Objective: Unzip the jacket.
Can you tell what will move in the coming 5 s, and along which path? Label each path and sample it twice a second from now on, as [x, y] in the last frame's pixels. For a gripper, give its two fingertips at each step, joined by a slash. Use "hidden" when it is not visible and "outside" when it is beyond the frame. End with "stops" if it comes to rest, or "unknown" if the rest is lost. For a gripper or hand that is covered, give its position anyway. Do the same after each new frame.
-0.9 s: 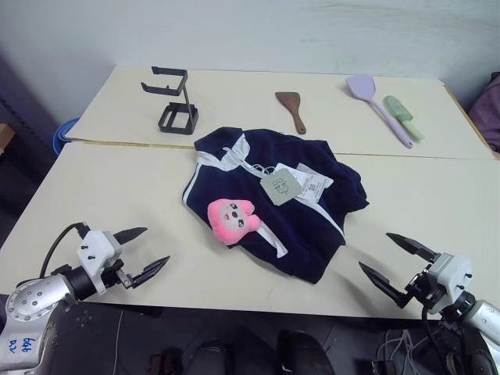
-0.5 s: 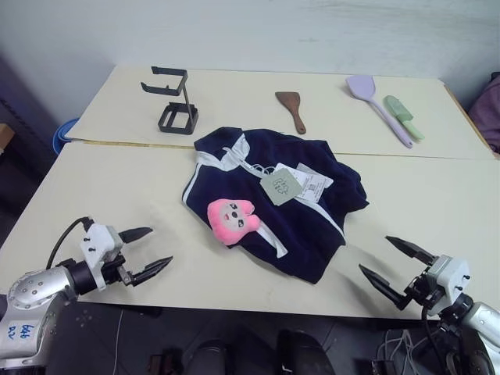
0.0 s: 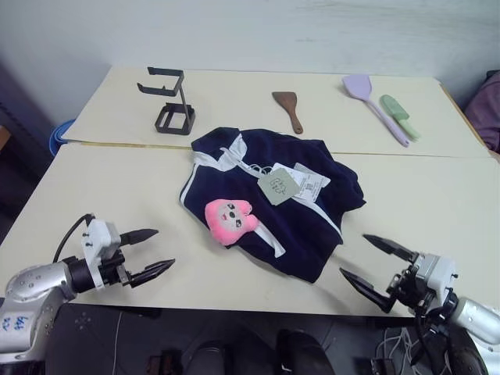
pink plush toy: [230, 221] [241, 216] [190, 210] [139, 203] [100, 196] [100, 195] [102, 195] [106, 193] [110, 192] stops
navy jacket with white trim: [273, 197] [281, 198] [279, 198] [276, 198] [276, 198] [279, 196] [295, 205] [306, 213] [312, 216] [313, 219] [322, 222]
paper tags on zipper pull: [293, 184] [301, 184] [299, 184] [296, 184] [296, 184] [298, 185] [317, 193] [334, 199] [343, 203] [346, 209] [357, 210]
left gripper: [159, 231]/[176, 259] [228, 208]/[241, 238] [171, 192]/[193, 217] [114, 175]/[145, 196] [99, 164]/[130, 190] [201, 190]/[205, 210] [230, 267]/[232, 274] [230, 240]/[233, 259] [238, 216]/[240, 242] [232, 262]/[233, 272] [240, 279]/[240, 285]
right gripper: [362, 235]/[339, 268] [329, 224]/[309, 265] [313, 222]/[294, 262] [297, 219]/[278, 259] [284, 223]/[265, 260] [281, 240]/[274, 252] [335, 248]/[332, 254] [363, 253]/[361, 259] [371, 257]/[369, 263] [378, 262]/[375, 267] [397, 261]/[388, 274]

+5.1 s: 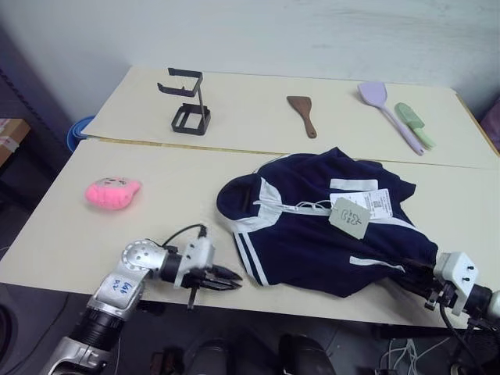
paper tags on zipper pull: [359, 210] [356, 209] [362, 209] [365, 211] [364, 208] [363, 202] [363, 197] [386, 196] [423, 196] [447, 214] [448, 231]
left gripper: [243, 279]/[242, 286] [240, 208]/[243, 244] [277, 193]/[281, 228] [279, 194]/[287, 227] [284, 198]/[293, 231] [289, 195]/[298, 226] [294, 193]/[303, 220] [294, 195]/[303, 221] [292, 197]/[299, 221] [266, 207]/[271, 236] [237, 217]/[239, 252]
right gripper: [401, 260]/[391, 275] [411, 225]/[394, 266] [358, 181]/[346, 209] [359, 189]/[348, 225] [336, 188]/[323, 231] [341, 188]/[332, 216] [345, 188]/[340, 200] [374, 192]/[370, 199] [422, 195]/[419, 201] [438, 212]/[428, 226] [428, 228]/[408, 252]

